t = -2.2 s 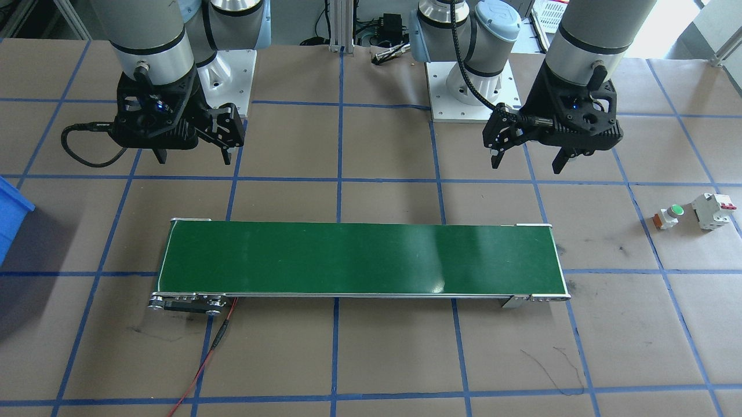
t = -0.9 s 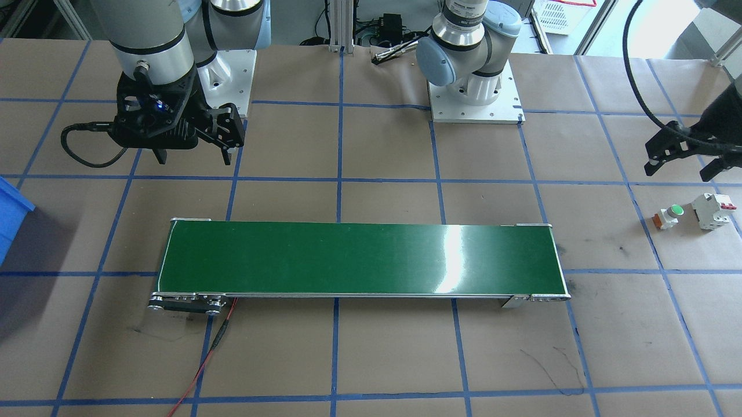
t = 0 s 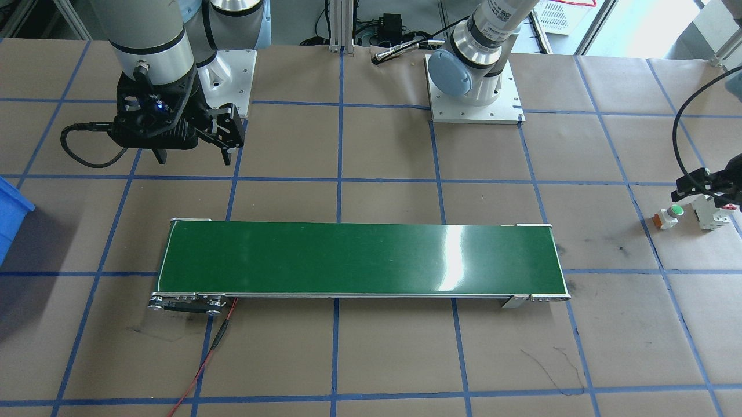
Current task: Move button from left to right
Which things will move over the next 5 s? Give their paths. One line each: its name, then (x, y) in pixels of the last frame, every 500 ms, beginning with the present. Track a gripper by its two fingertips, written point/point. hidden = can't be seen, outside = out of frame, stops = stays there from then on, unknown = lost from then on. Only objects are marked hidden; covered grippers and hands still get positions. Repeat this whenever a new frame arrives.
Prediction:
green push button with white and orange base: (668, 217) (668, 217) (668, 217) (668, 216) (672, 214) (677, 212) (675, 211) (633, 220) (591, 230) (567, 240) (553, 251)
right gripper: (675, 199)/(719, 206) (666, 207)/(698, 216) (659, 211)/(687, 220) (653, 214)/(679, 222) (660, 210)/(683, 219) (667, 206)/(688, 217) (667, 204)/(687, 215) (625, 213)/(644, 223) (582, 223)/(602, 230) (559, 233)/(577, 241) (544, 243)/(560, 253)

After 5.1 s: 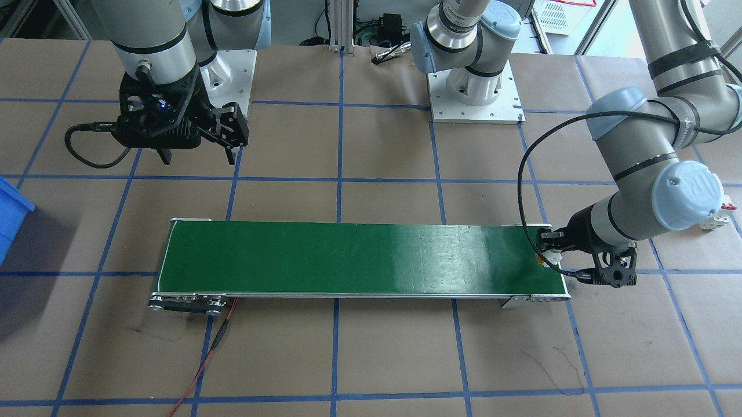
green push button with white and orange base: (548, 254) (542, 254) (531, 255) (509, 254) (483, 253) (455, 253) (427, 253) (399, 252) (373, 252) (347, 251) (319, 251)
left gripper: (167, 163)/(232, 163) (167, 163)/(232, 163) (167, 164)/(232, 164) (168, 164)/(232, 164) (170, 172)/(232, 172) (172, 185)/(231, 186) (175, 198)/(231, 199) (184, 214)/(237, 214) (196, 232)/(248, 230) (208, 250)/(259, 246) (223, 256)/(270, 252)
right gripper: (540, 246)/(555, 256) (533, 244)/(549, 257) (521, 238)/(542, 251) (496, 218)/(531, 227) (485, 207)/(529, 213) (486, 202)/(533, 207) (488, 197)/(537, 201) (490, 195)/(540, 199) (492, 195)/(544, 199) (494, 195)/(548, 198) (498, 195)/(552, 199)

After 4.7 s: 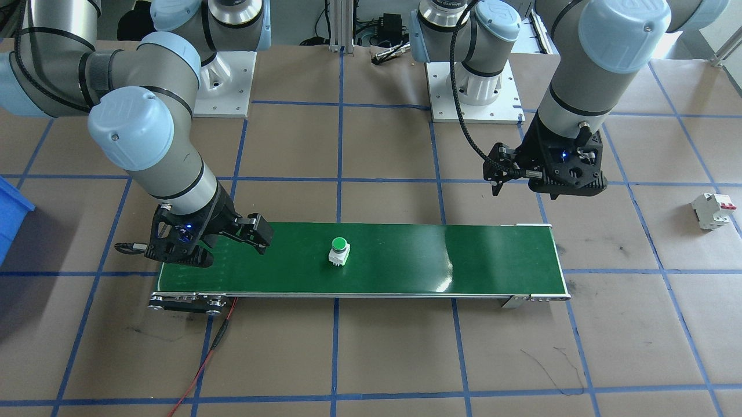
green push button with white and orange base: (339, 251) (311, 251) (282, 252) (252, 252) (217, 251) (180, 250) (75, 246) hidden hidden hidden hidden
left gripper: (212, 256)/(262, 251) (228, 257)/(273, 253) (239, 259)/(280, 256) (237, 264)/(277, 263) (207, 264)/(241, 259) (172, 262)/(198, 252) (68, 257)/(93, 248) outside outside outside outside

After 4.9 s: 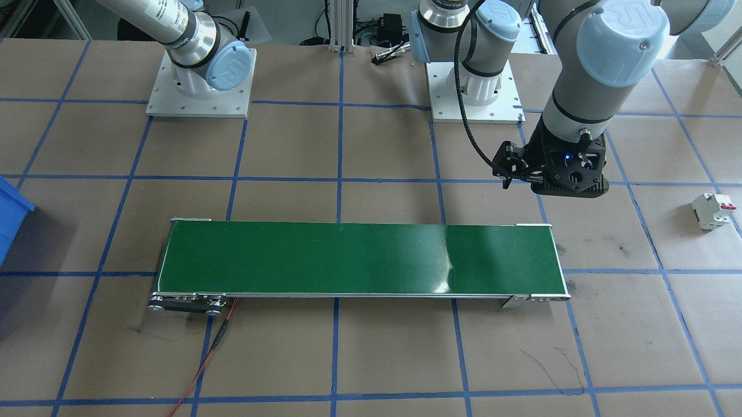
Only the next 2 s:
right gripper: (506, 189)/(556, 195) (505, 189)/(556, 195) (499, 187)/(552, 193) (492, 186)/(548, 192) (488, 185)/(545, 191)

